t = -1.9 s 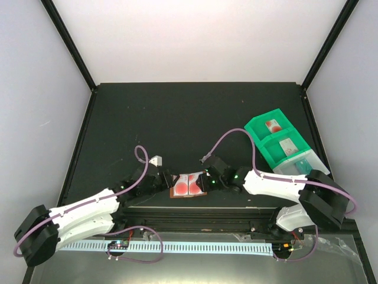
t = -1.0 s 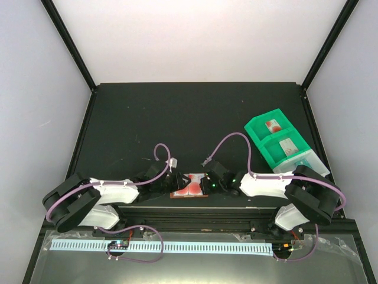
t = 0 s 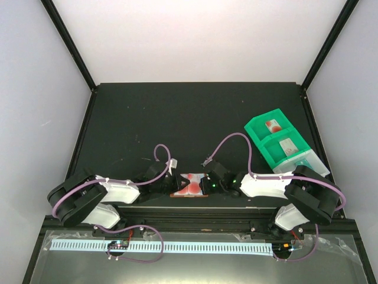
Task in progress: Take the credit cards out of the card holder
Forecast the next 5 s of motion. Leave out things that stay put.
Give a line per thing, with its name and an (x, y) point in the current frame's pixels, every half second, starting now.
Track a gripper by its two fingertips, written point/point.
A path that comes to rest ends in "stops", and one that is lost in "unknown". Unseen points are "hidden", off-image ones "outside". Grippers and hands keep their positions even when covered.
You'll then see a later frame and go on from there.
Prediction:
red and white card: (194, 184) (190, 183) (185, 182) (178, 179) (175, 171) (177, 165) (177, 167) (180, 179) (183, 193) (184, 201) (182, 199)
left gripper: (190, 182)/(189, 180) (186, 181)/(185, 180) (181, 180)/(180, 179) (174, 178)/(173, 176) (171, 171)/(170, 169) (172, 166)/(171, 164) (172, 167)/(170, 165) (173, 173)/(172, 171) (175, 179)/(174, 176) (177, 183)/(176, 178) (177, 187)/(177, 182)
right gripper: (199, 185)/(200, 183) (199, 185)/(200, 183) (199, 185)/(200, 183) (198, 182)/(199, 179) (191, 177)/(193, 173) (180, 175)/(182, 171) (183, 176)/(184, 173) (188, 187)/(189, 184) (193, 198)/(194, 195) (195, 205)/(196, 203) (192, 203)/(194, 200)

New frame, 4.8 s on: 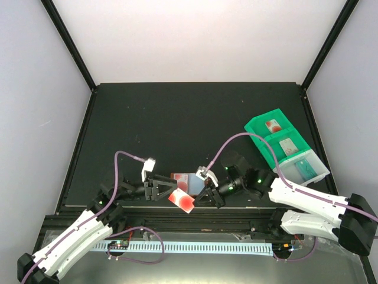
red and white card: (182, 200) (181, 198) (183, 185) (184, 172) (199, 152) (227, 134) (260, 124) (273, 125) stops
left gripper: (177, 187)/(177, 180) (178, 187)/(178, 184) (178, 176)/(177, 173) (177, 164)/(176, 162) (178, 163)/(177, 161) (180, 167)/(178, 164) (181, 172)/(179, 168) (181, 172)/(179, 168) (180, 171)/(177, 166) stops
right gripper: (193, 204)/(194, 202) (192, 201)/(194, 198) (189, 191)/(191, 187) (193, 174)/(194, 171) (206, 154)/(208, 152) (231, 138)/(232, 135) (259, 129)/(261, 126) (274, 123)/(276, 121) (274, 121)/(276, 120) (275, 120)/(276, 117) (275, 118)/(278, 114)

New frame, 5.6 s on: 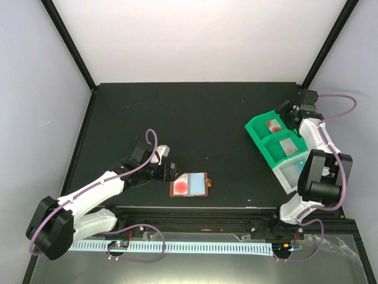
left gripper: (183, 174)/(181, 171) (185, 176)/(184, 174) (182, 178)/(181, 176) (180, 181)/(178, 178) (180, 182)/(179, 179) (179, 182)/(178, 180) (177, 185)/(175, 182) (176, 187)/(175, 185) (177, 187)/(176, 184) stops
right gripper: (275, 112)/(278, 108) (246, 128)/(248, 123) (217, 154)/(218, 149) (195, 175)/(196, 170) (188, 182)/(189, 178) (187, 182)/(188, 179) (187, 180)/(187, 179) (187, 180)/(187, 179) (188, 180)/(188, 178) (189, 179)/(189, 178) (190, 178)/(191, 177)

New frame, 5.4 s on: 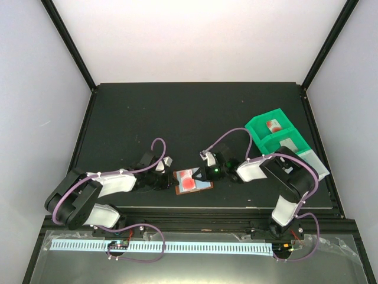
red and white card: (187, 180) (195, 178) (198, 175) (196, 183) (194, 181) (193, 173) (189, 164) (182, 154) (176, 151) (174, 150) (172, 149)
left gripper: (179, 184)/(178, 182) (179, 184)/(178, 182) (182, 176)/(181, 172) (188, 175)/(186, 171) (188, 173)/(187, 171) (186, 167)/(185, 165) (180, 160)/(180, 158) (172, 153)/(171, 151) (166, 151)/(165, 149) (164, 151)/(163, 148) (164, 150)/(162, 147)
right gripper: (191, 177)/(192, 176) (199, 176)/(200, 174) (202, 172)/(203, 170) (199, 178)/(200, 176) (198, 177)/(199, 175) (198, 172)/(199, 170) (196, 165)/(197, 162) (194, 157)/(194, 154) (187, 156)/(188, 153) (184, 156)/(185, 152) (182, 155)/(183, 152)

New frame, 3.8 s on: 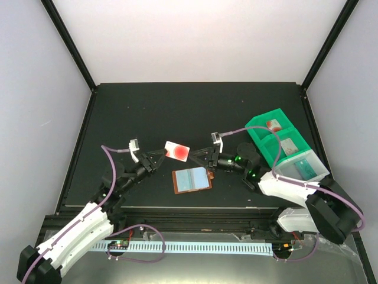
red and white card: (177, 151) (175, 150) (173, 149) (174, 148) (204, 130) (244, 121) (272, 120) (273, 121) stops
left gripper: (167, 151)/(166, 149) (165, 151)/(164, 149) (163, 150)/(162, 148) (164, 151)/(162, 147) (170, 156)/(168, 152) (178, 164)/(175, 161) (183, 170)/(180, 167) stops
right gripper: (188, 157)/(190, 153) (185, 156)/(187, 152) (182, 155)/(184, 152) (183, 154)/(183, 151) (210, 137)/(211, 135) (245, 129)/(246, 126) (268, 125)/(270, 123) (268, 123)/(270, 121) (269, 120)/(270, 118) (269, 119)/(271, 116) (271, 118)/(273, 114)

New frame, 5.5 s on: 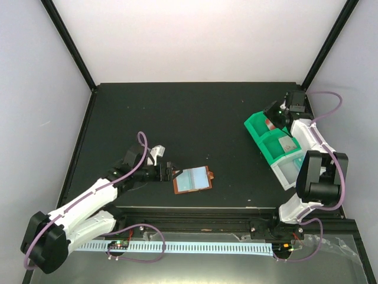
left gripper: (183, 172)/(180, 168) (180, 169)/(177, 165) (177, 166)/(173, 162) (178, 169)/(175, 166) (181, 172)/(179, 170) (183, 173)/(182, 171) stops
right gripper: (263, 113)/(266, 108) (230, 140)/(232, 135) (197, 166)/(198, 163) (187, 176)/(188, 173) (189, 177)/(189, 175) (189, 178)/(190, 176) stops

